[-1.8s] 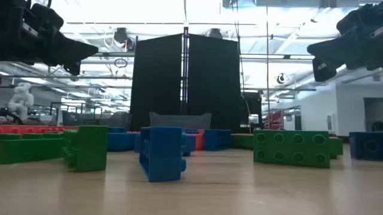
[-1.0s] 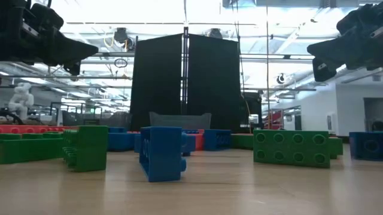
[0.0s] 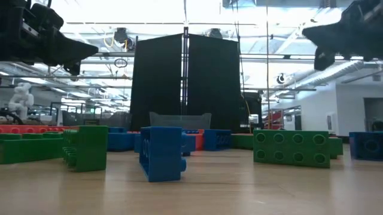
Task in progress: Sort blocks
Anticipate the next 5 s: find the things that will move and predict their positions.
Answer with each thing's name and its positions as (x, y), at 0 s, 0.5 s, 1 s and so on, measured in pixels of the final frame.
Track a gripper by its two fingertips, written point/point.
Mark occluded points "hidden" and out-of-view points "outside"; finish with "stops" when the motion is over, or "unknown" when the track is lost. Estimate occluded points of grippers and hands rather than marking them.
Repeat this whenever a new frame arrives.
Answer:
robot's left gripper: (100, 44)/(100, 44) (98, 17)/(98, 17) outside outside outside (102, 31)/(102, 29) (104, 27)/(103, 21) (75, 62)/(68, 58) (71, 82)/(59, 80) (68, 98)/(47, 95) (81, 110)/(58, 110)
robot's right gripper: (303, 29)/(303, 30) outside outside outside outside (300, 21)/(298, 24) outside (264, 15)/(260, 25) (262, 23)/(259, 32) stops

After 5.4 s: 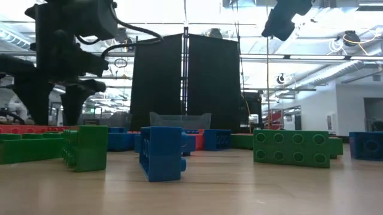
robot's left gripper: (75, 120)/(50, 119) (72, 123)/(68, 123) (76, 103)/(76, 103) (91, 84)/(91, 84) (98, 71)/(98, 71) (103, 51)/(103, 51) (91, 37)/(91, 37) (79, 64)/(79, 64) (81, 92)/(84, 92) (80, 105)/(92, 108) (68, 116)/(83, 123)
robot's right gripper: (266, 26)/(262, 35) (266, 27)/(263, 36) (265, 26)/(262, 35) (265, 26)/(262, 35) (240, 22)/(241, 30) (185, 34)/(187, 38) (206, 15)/(206, 15) (220, 16)/(220, 16) (237, 7)/(238, 9) (255, 3)/(256, 9) outside/(262, 2)

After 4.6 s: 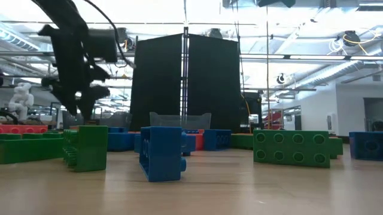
robot's left gripper: (76, 109)/(89, 114) (73, 118)/(88, 124) (86, 127)/(102, 127) (112, 113)/(128, 109) (106, 122)/(122, 121) (108, 134)/(117, 135) (115, 108)/(123, 104) (54, 19)/(57, 4) outside outside outside

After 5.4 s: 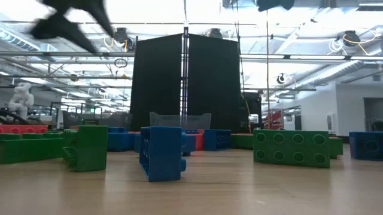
robot's left gripper: (104, 45)/(120, 30) (140, 73)/(154, 66) (152, 72)/(158, 75) (143, 96)/(142, 98) (146, 111)/(146, 111) (148, 115)/(148, 115) (146, 125)/(146, 125) (138, 126)/(138, 126) (143, 73)/(143, 73) (139, 90)/(139, 90) (129, 113)/(129, 113)
robot's right gripper: (257, 6)/(258, 12) (261, 11)/(261, 16) (260, 12)/(261, 17) (260, 11)/(261, 17) (260, 12)/(262, 17) (261, 12)/(262, 18) (261, 12)/(262, 18) (261, 12)/(262, 18) (255, 9)/(257, 15) (247, 28)/(248, 32) (255, 26)/(255, 30)

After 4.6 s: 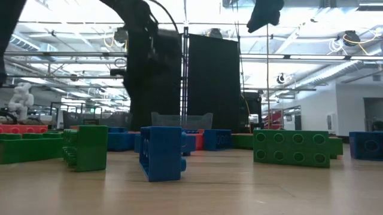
green brick: hidden hidden hidden hidden hidden hidden hidden hidden hidden (135, 93) (116, 94)
robot's left gripper: (136, 101)/(136, 101) (125, 116)/(125, 116) (124, 124)/(124, 124) (143, 101)/(143, 101) (144, 106)/(150, 106) (140, 112)/(149, 112) (132, 121)/(141, 122) (134, 126)/(143, 126) (141, 125)/(143, 125) (131, 86)/(133, 86) (112, 92)/(115, 93)
robot's right gripper: (248, 28)/(249, 33) (256, 24)/(257, 29) (258, 20)/(259, 25) (259, 20)/(259, 25) (259, 17)/(259, 23) (263, 19)/(262, 25) (263, 19)/(262, 25) (263, 19)/(262, 25) (263, 20)/(262, 25) (262, 19)/(262, 25) (260, 18)/(260, 24)

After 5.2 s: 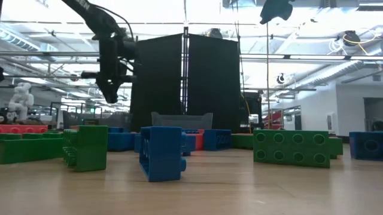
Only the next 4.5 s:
robot's left gripper: (110, 97)/(112, 97) (107, 97)/(117, 98) (148, 83)/(154, 77) (157, 79)/(161, 74) (120, 99)/(116, 94) (115, 110)/(110, 105) (117, 120)/(111, 116) (117, 121)/(114, 115) (107, 129)/(102, 125) (113, 125)/(111, 123)
robot's right gripper: (260, 18)/(260, 24) (260, 18)/(260, 24) (261, 19)/(261, 24) (261, 19)/(261, 24) (268, 22)/(268, 28) stops

